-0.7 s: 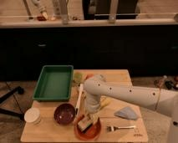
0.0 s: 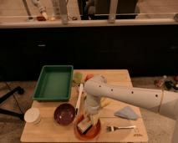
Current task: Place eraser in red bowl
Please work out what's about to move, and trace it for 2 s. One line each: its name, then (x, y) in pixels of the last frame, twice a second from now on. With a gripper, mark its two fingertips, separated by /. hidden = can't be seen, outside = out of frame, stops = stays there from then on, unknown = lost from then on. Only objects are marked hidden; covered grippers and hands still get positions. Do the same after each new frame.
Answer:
robot's right gripper: (89, 122)/(89, 121) (91, 124)/(87, 120) (97, 128)/(84, 116) (99, 129)/(83, 115) (100, 130)/(85, 115)

